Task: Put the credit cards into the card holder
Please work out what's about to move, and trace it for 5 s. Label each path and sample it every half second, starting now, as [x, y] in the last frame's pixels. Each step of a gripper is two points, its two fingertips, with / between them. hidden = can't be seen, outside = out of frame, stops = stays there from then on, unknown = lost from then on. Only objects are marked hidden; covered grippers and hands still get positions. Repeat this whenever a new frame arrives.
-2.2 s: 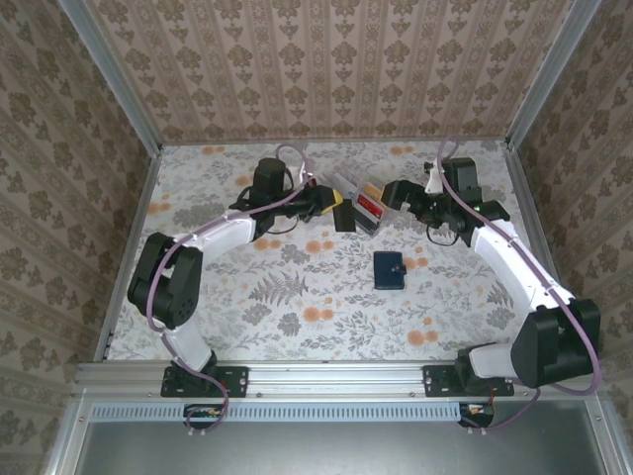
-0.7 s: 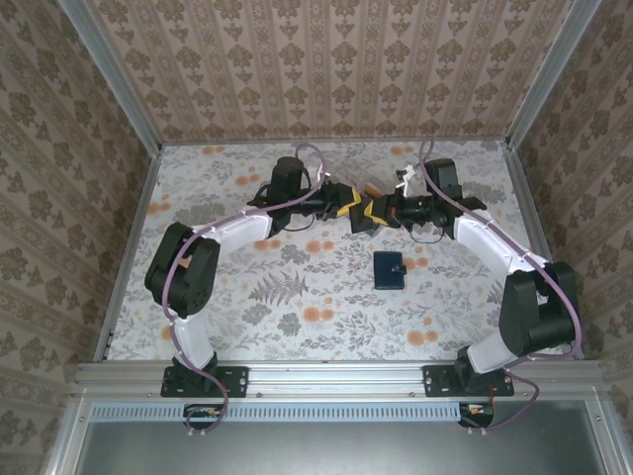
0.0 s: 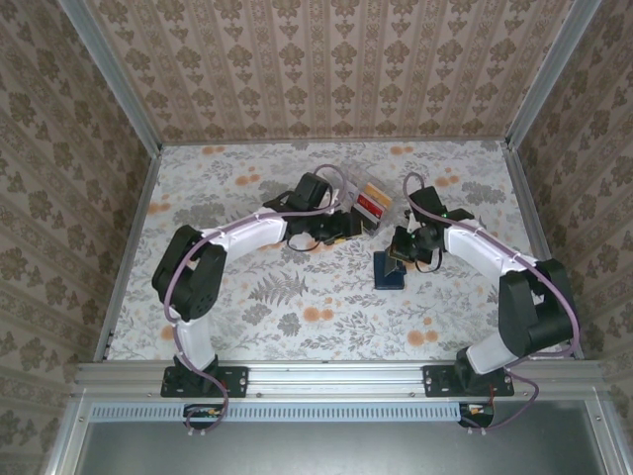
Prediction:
black credit card: [392, 262] [402, 268] [413, 273] [413, 272] [381, 270] [380, 273] [387, 273] [393, 273] [388, 272] stops
navy blue card holder: [389, 270] [395, 273] [399, 274] [398, 272] [364, 275] [357, 277] [361, 278] [362, 278] [352, 278] stops
robot's left gripper: [350, 237]/[360, 233] [360, 239]/[369, 236] [366, 246]/[376, 243] [367, 245]/[377, 243] [343, 255]/[357, 252] [356, 262]/[361, 261] [352, 268]/[356, 268] [352, 269]/[356, 268] [339, 258]/[365, 260] [332, 267]/[366, 272] [329, 268]/[360, 272]
robot's right gripper: [393, 255]/[393, 255] [405, 259]/[406, 259] [417, 261]/[418, 261] [419, 266]/[419, 266] [379, 264]/[379, 264] [382, 265]/[382, 266] [390, 266]/[391, 266] [398, 266]/[399, 266] [392, 267]/[392, 267] stops

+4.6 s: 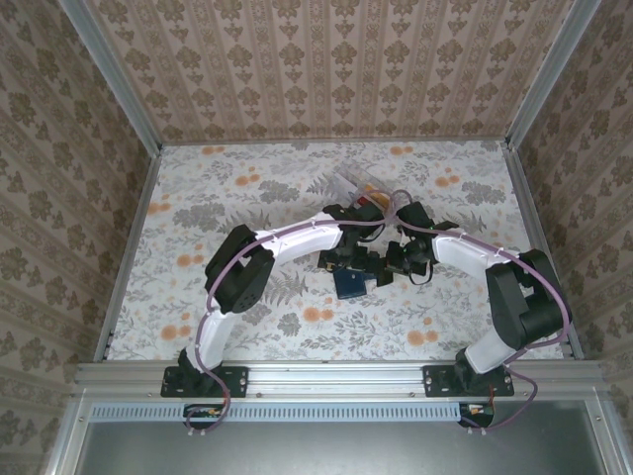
black credit card: [384, 272] [383, 272] [382, 272] [382, 271] [384, 270] [386, 261] [384, 267] [377, 270] [366, 269] [359, 269] [359, 269]
navy blue card holder: [349, 279] [348, 279] [346, 278] [347, 277] [351, 275] [356, 276] [359, 277] stops
robot's left gripper: [332, 267]/[366, 272] [329, 268]/[359, 272] [328, 265]/[352, 267] [329, 265]/[332, 265] [325, 262]/[325, 262] [331, 263]/[332, 263] [333, 264]/[333, 264] [333, 267]/[333, 267] [335, 269]/[335, 269] [332, 270]/[336, 269] [324, 272]/[342, 269]
robot's right gripper: [391, 269]/[391, 269] [390, 270]/[391, 270] [390, 269]/[390, 269] [389, 269]/[390, 269] [387, 265]/[388, 265] [392, 253]/[392, 253] [389, 268]/[389, 268] [383, 265]/[383, 265] [367, 264]/[367, 264] [361, 265]/[361, 265] [361, 266]/[362, 266]

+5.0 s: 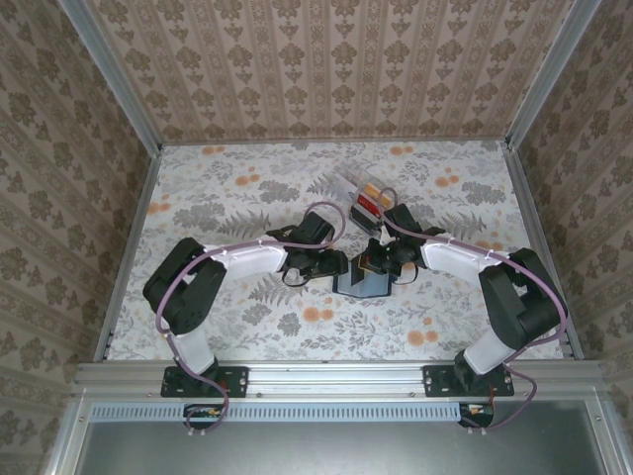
black credit card: [359, 269] [359, 269] [373, 264] [378, 263] [372, 271] [368, 276] [366, 275] [363, 274] [361, 274] stops
robot's left gripper: [324, 272]/[342, 269] [336, 274]/[343, 273] [343, 272]/[343, 272] [343, 272]/[343, 272] [343, 272]/[343, 272] [341, 272]/[342, 272] [337, 273]/[340, 273] stops
robot's right gripper: [361, 266]/[362, 266] [362, 266]/[362, 266] [378, 260]/[378, 260] [381, 249]/[382, 249] [369, 271]/[369, 272] [374, 273]/[375, 273] [370, 272]/[371, 273] [367, 272]/[367, 273] [366, 273]/[367, 273] [359, 274]/[359, 274] [360, 274]/[364, 276]

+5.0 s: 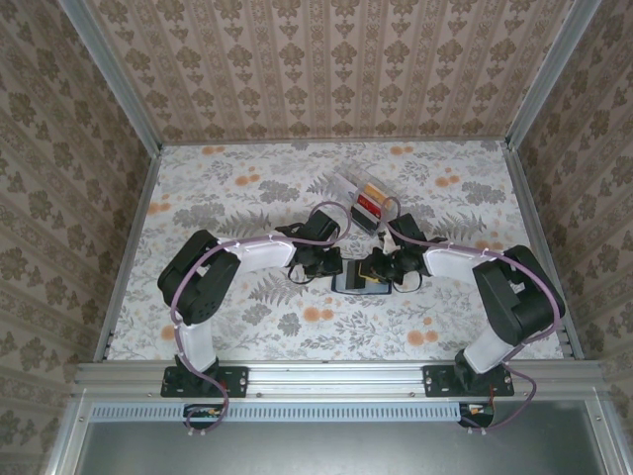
black credit card: [356, 275] [353, 274] [350, 273] [350, 273] [351, 274] [351, 274] [343, 274] [342, 274] [341, 274] [336, 273] [335, 273]
robot's right gripper: [360, 274]/[364, 276] [360, 274]/[361, 275] [355, 273]/[359, 275] [358, 274]/[360, 275] [356, 274]/[359, 274] [360, 274]/[362, 275] [352, 275]/[354, 275] [362, 274]/[364, 275] [365, 269]/[371, 270] [375, 260]/[380, 260] [373, 271]/[375, 271]

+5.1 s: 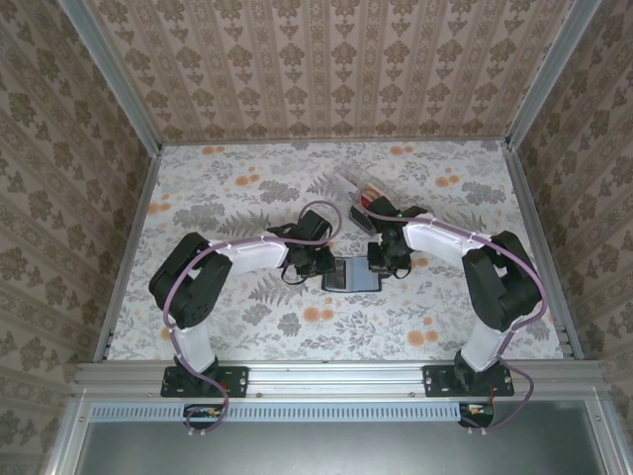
robot's left gripper: [325, 270]/[330, 269] [325, 270]/[329, 269] [320, 269]/[324, 268] [312, 268]/[320, 267] [301, 266]/[321, 262] [294, 252]/[315, 247] [290, 248]/[312, 241] [290, 248]/[312, 242] [290, 250]/[311, 243] [290, 250]/[311, 244] [294, 241]/[314, 233]
robot's right gripper: [379, 270]/[381, 271] [390, 276]/[392, 277] [385, 276]/[388, 277] [383, 257]/[388, 260] [376, 210]/[385, 209] [368, 205]/[378, 199] [372, 208]/[381, 201] [372, 202]/[378, 196] [375, 199]/[376, 198] [373, 201]/[374, 201] [373, 195]/[373, 194]

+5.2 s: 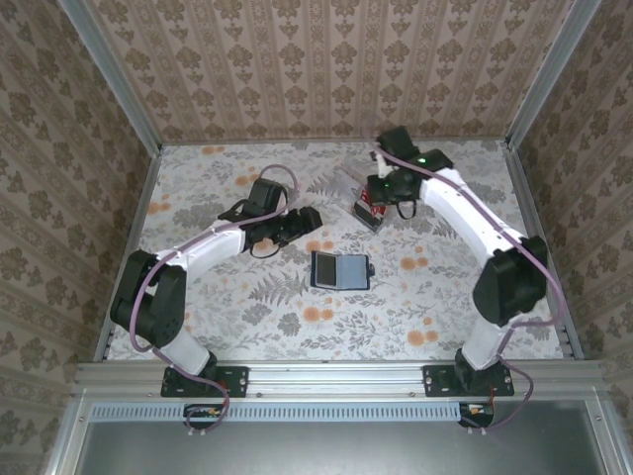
red credit card: [370, 197] [362, 204] [348, 209] [344, 210] [337, 226] [335, 242] [333, 258] [334, 268] [339, 269] [343, 269] [345, 269]
robot's left gripper: [301, 234]/[319, 224] [324, 216]/[335, 204] [335, 211]/[340, 203] [339, 207]/[339, 206] [327, 227]/[327, 226] [324, 255]/[324, 255] [326, 260]/[326, 260] [328, 265]/[328, 265] [332, 266]/[332, 266] [337, 266]/[337, 266] [336, 270]/[342, 266]
robot's right gripper: [377, 197]/[377, 197] [364, 207]/[365, 207] [358, 209]/[358, 209] [357, 210]/[358, 210] [355, 234]/[357, 236] [360, 270]/[361, 270] [375, 271]/[375, 271] [375, 275]/[376, 275] [375, 275]/[375, 276] [374, 276]/[375, 276] [369, 275]/[369, 275]

